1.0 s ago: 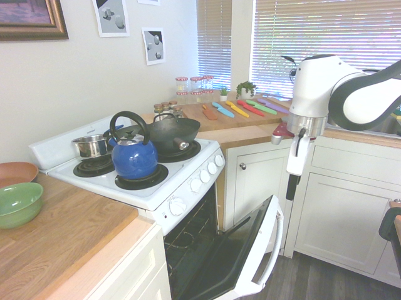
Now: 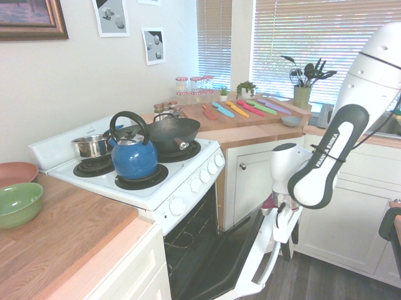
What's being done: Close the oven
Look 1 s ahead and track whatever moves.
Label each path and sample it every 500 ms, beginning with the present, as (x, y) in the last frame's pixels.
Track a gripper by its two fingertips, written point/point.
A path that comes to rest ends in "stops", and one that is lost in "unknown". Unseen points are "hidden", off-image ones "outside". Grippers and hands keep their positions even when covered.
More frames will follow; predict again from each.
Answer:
robot gripper: (288, 261)/(295, 244) (276, 266)/(284, 249) (263, 266)/(271, 250)

